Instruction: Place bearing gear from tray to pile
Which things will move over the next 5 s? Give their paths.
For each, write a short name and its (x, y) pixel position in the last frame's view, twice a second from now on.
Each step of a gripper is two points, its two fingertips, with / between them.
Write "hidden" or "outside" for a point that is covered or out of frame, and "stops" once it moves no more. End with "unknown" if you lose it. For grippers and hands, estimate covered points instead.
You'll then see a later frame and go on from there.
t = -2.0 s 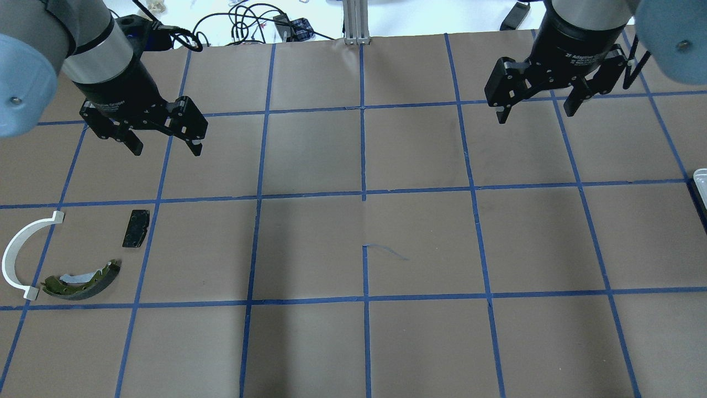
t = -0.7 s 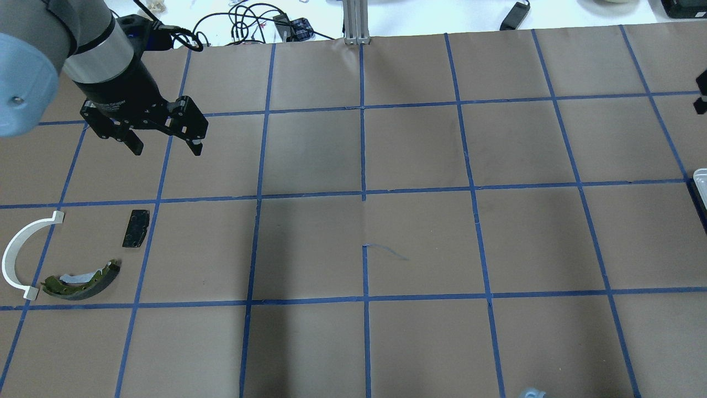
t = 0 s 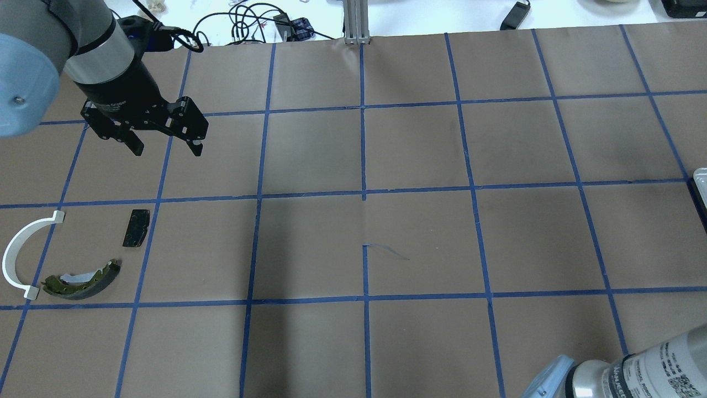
small black bearing gear: hidden hidden hidden hidden hidden hidden (568, 158) (481, 158) hidden hidden (353, 219)
robot's left gripper: (144, 152)/(198, 153) (144, 154)/(198, 154) (144, 154)/(198, 154) (144, 153)/(198, 153) (144, 152)/(198, 152) (144, 153)/(198, 153) (145, 153)/(199, 153) (146, 153)/(199, 153) (144, 149)/(198, 150) (150, 146)/(202, 146) (191, 149)/(240, 149)
robot's right gripper: outside outside outside outside outside outside (570, 154)/(582, 153) (427, 179)/(438, 178) (363, 215)/(373, 214) (364, 205)/(387, 202) (470, 148)/(510, 132)

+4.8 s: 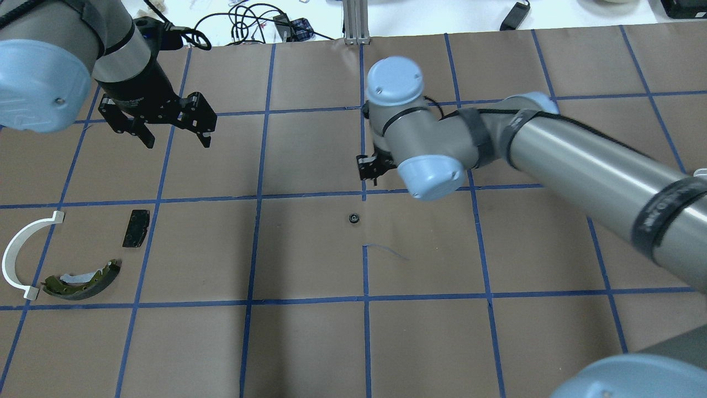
small black bearing gear: (353, 219) (353, 219) (353, 219) (353, 219) (353, 219) (350, 216) (340, 207) (331, 198) (278, 195) (201, 195) (124, 195)
robot's left gripper: (162, 145)/(213, 144) (237, 159)/(285, 160) (302, 184)/(345, 184) (330, 208)/(369, 211) (337, 218)/(370, 221) (343, 219)/(364, 221) (345, 220)/(361, 222) (337, 209)/(347, 210) (265, 166)/(276, 166) (157, 158)/(168, 158) (96, 184)/(106, 184)
robot's right gripper: (409, 170)/(447, 159) (542, 141)/(580, 121) (668, 161)/(701, 140) outside outside outside outside outside outside outside (608, 180)/(612, 176)

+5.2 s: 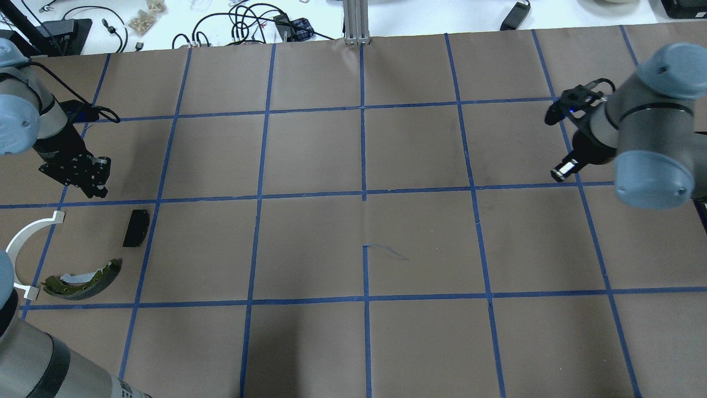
small black bearing gear: (96, 195) (103, 215) (99, 227) (99, 230) (107, 232) (107, 232) (107, 232) (107, 232) (107, 232) hidden hidden
small black bearing gear: (560, 178) (444, 178) hidden hidden (313, 230) stops
robot's left gripper: (93, 195)/(104, 195) (101, 217)/(111, 216) (96, 230)/(105, 229) (97, 232)/(107, 232) (89, 229)/(114, 226) (111, 177)/(150, 177) (211, 155)/(251, 155) (279, 187)/(319, 187) (292, 218)/(328, 217) (297, 228)/(324, 228) (297, 231)/(323, 231)
robot's right gripper: (564, 175)/(569, 172) (449, 177)/(455, 174) (356, 209)/(362, 207) (324, 228)/(335, 227) (341, 185)/(382, 182) (419, 114)/(469, 110) (445, 99)/(501, 92) (478, 109)/(535, 106) (491, 109)/(550, 104) (492, 107)/(549, 102) (490, 102)/(548, 98)

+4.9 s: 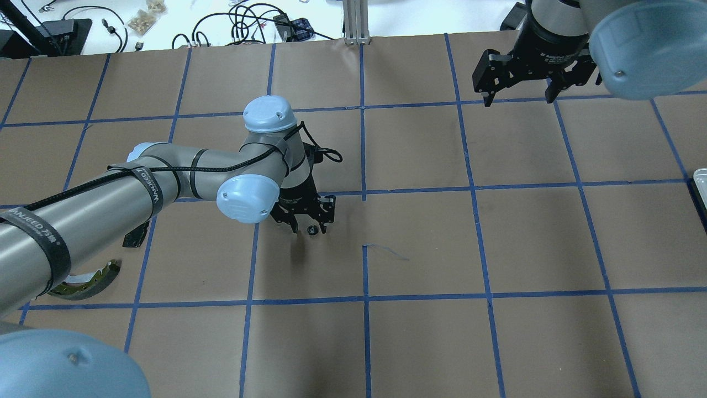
small black bearing gear: (313, 230) (312, 230) (309, 229) (296, 205) (199, 168) (106, 179) (72, 206) (85, 218) (91, 226) stops
robot's left gripper: (297, 230)/(323, 230) (299, 234)/(322, 234) (304, 232)/(317, 232) (292, 207)/(303, 206) (196, 167)/(207, 166) (85, 188)/(96, 188) (72, 211)/(82, 211) (82, 220)/(91, 220) (88, 227)/(97, 227) (87, 229)/(97, 228) (83, 230)/(100, 230)
robot's right gripper: (491, 102)/(548, 98) (489, 100)/(547, 95) (489, 100)/(547, 95) (489, 100)/(547, 95) (489, 98)/(547, 93) (489, 97)/(547, 92) (491, 87)/(550, 82) (491, 83)/(550, 78) (489, 83)/(547, 78) stops

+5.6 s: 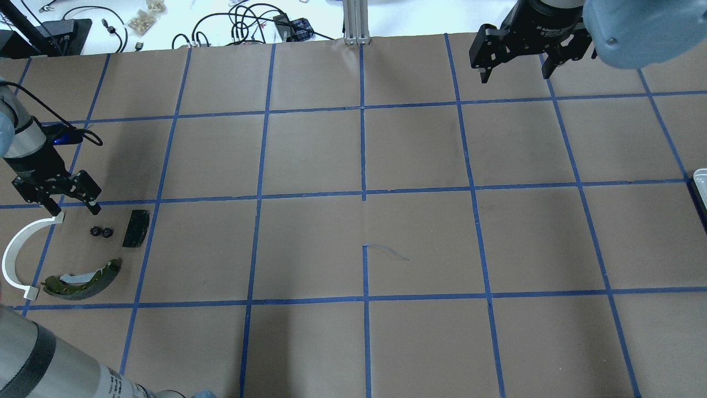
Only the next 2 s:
robot's left gripper: (60, 216)/(97, 214) (53, 151)/(96, 152) (103, 111)/(151, 112) (152, 128)/(204, 131) (158, 162)/(211, 164)

